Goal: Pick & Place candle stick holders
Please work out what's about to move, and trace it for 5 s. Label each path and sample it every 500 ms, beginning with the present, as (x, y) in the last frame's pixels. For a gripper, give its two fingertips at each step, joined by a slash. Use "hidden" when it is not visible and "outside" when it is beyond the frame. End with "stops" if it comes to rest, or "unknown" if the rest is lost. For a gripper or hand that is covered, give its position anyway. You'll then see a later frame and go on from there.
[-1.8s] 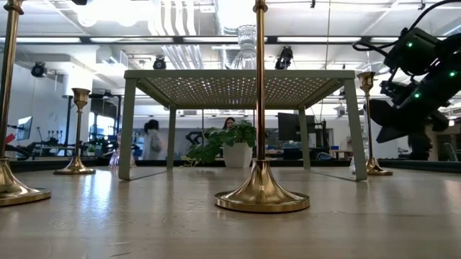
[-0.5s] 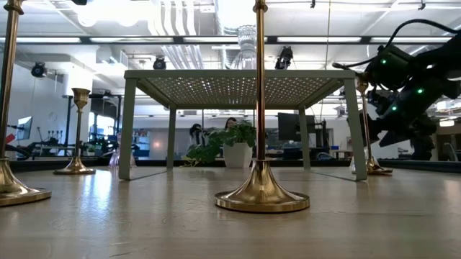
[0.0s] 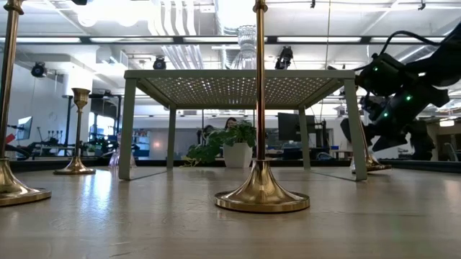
ribbed clear glass candle holder: (364, 150) (367, 149) (379, 138) (374, 97) (353, 61) (322, 48) (306, 48) (300, 55) (297, 60) (296, 69) (296, 70)
robot's right gripper: (355, 150)/(372, 150) (360, 146)/(366, 146) (374, 135)/(379, 135) (369, 97)/(374, 97) (353, 51)/(356, 53) (322, 43)/(324, 46) (304, 41)/(306, 45) (301, 50)/(302, 52) (298, 58)/(300, 61) (295, 65)/(297, 67) (295, 66)/(298, 69)

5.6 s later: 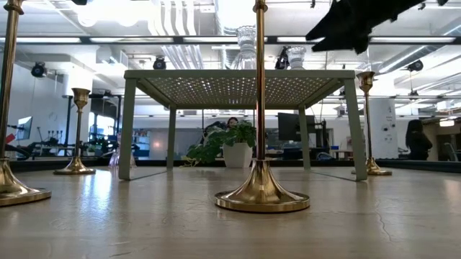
robot's right gripper: (306, 40)/(312, 50) outside outside outside (393, 23)/(392, 29) (396, 71)/(399, 77) (390, 97)/(399, 100) (383, 94)/(392, 99) (371, 98)/(379, 102) (361, 105)/(368, 108) (362, 116)/(365, 117)

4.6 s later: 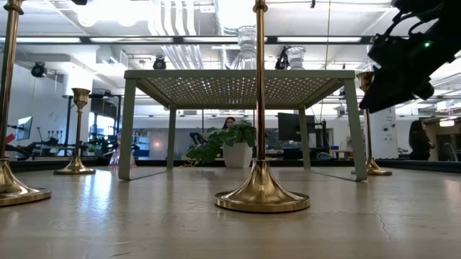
short brass candlestick: (369, 125) (370, 125) (353, 93) (336, 60) (318, 35) (292, 37) (266, 39) (264, 43) (262, 49) (261, 54) (261, 55)
robot's right gripper: (361, 107)/(368, 111) (363, 117)/(364, 117) (360, 96)/(360, 96) (350, 42)/(350, 42) (311, 30)/(311, 30) (282, 33)/(282, 33) (263, 33)/(263, 33) (258, 36)/(258, 36) (255, 43)/(255, 43) (255, 52)/(255, 52) (256, 51)/(256, 53)

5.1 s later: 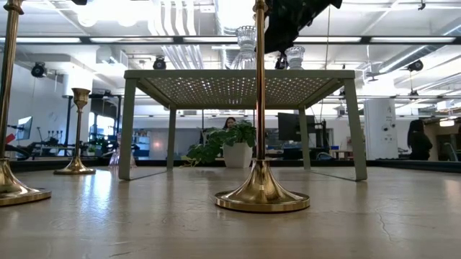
robot's right gripper: (256, 51)/(256, 53) (257, 44)/(258, 51) (297, 22)/(297, 31) (368, 6)/(367, 15) (377, 42)/(377, 43) (387, 34)/(387, 34) outside outside outside outside outside

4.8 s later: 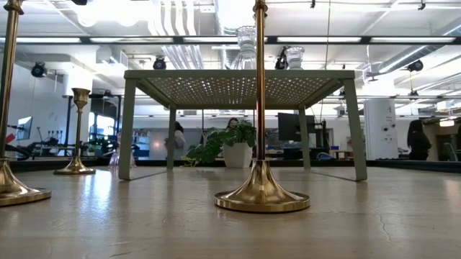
brass candlestick: hidden hidden hidden hidden hidden hidden hidden hidden hidden (454, 56) (452, 32)

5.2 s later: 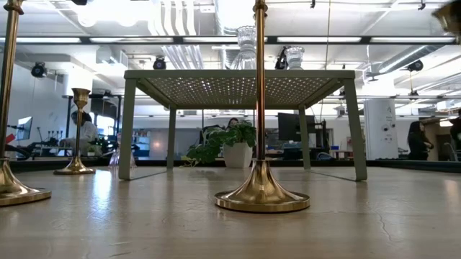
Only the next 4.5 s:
brass candlestick: (451, 16) (415, 15) (379, 14) (343, 13) (320, 14) (301, 20) (300, 28) (299, 32) (298, 36) (298, 36)
robot's right gripper: outside (418, 34)/(418, 34) (378, 12)/(378, 12) (341, 3)/(341, 3) (318, 11)/(318, 11) (299, 29)/(299, 30) (297, 49)/(297, 49) (297, 59)/(297, 59) (296, 56)/(298, 60) (318, 29)/(320, 43)

